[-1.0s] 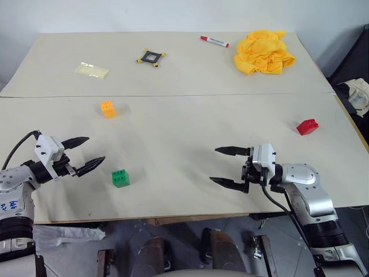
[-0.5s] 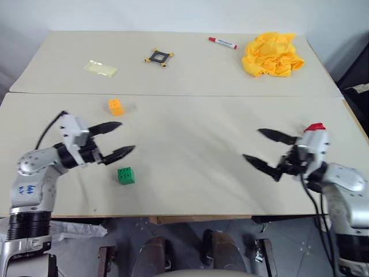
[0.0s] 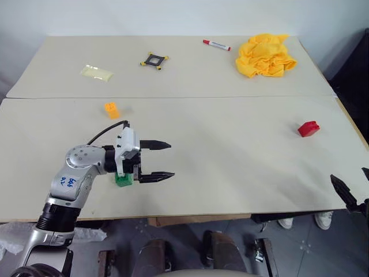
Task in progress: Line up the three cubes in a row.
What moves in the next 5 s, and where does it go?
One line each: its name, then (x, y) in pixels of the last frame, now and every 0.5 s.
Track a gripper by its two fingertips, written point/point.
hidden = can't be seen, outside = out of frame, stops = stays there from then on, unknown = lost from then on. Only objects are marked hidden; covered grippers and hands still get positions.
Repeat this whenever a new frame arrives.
red cube: (308, 129) (312, 130) (286, 130) (242, 132) (207, 150) (207, 149) (208, 149) (209, 149) stops
green cube: (123, 178) (125, 177) (123, 178) (119, 181) (122, 179) (122, 179) (123, 178) (123, 178) (138, 168) (160, 155) (173, 148)
left gripper: (171, 146)/(175, 174) (173, 133)/(178, 162) (163, 133)/(170, 161) (148, 136)/(155, 162) (128, 140)/(138, 164) (93, 156)/(108, 175) (72, 178)/(87, 192) (113, 170)/(120, 186) (140, 158)/(142, 171) (163, 146)/(163, 158) (167, 141)/(168, 152)
right gripper: (362, 168)/(330, 175) (334, 128)/(310, 136) (294, 124)/(280, 134) (245, 123)/(242, 136) (207, 138)/(209, 155) (211, 141)/(215, 169) (217, 155)/(221, 186) (218, 156)/(221, 187) (227, 155)/(226, 185) (236, 151)/(232, 180) (240, 146)/(233, 174)

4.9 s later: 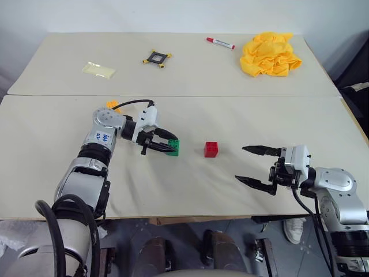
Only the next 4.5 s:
red cube: (211, 149) (213, 150) (215, 150) (216, 150) (216, 150) (219, 150) (215, 150) stops
green cube: (173, 148) (175, 148) (177, 148) (178, 148) (178, 149) (180, 148) (177, 149) (177, 149) stops
orange cube: (114, 109) (117, 108) (120, 107) (121, 107) (121, 107) (125, 105) (131, 114) (132, 133) (134, 138) (134, 143)
left gripper: (178, 139)/(176, 151) (124, 148)/(135, 158) (71, 157)/(95, 165) (59, 151)/(87, 154) (99, 113)/(125, 115) (115, 103)/(136, 103) (127, 107)/(138, 114) (132, 123)/(138, 138) (136, 127)/(140, 147) (135, 125)/(138, 149)
right gripper: (242, 148)/(235, 176) (233, 140)/(225, 168) (225, 132)/(214, 161) (227, 124)/(214, 153) (233, 121)/(221, 150) (232, 121)/(219, 149) (234, 123)/(220, 151) (238, 128)/(224, 153) (238, 132)/(224, 158) (236, 136)/(225, 162)

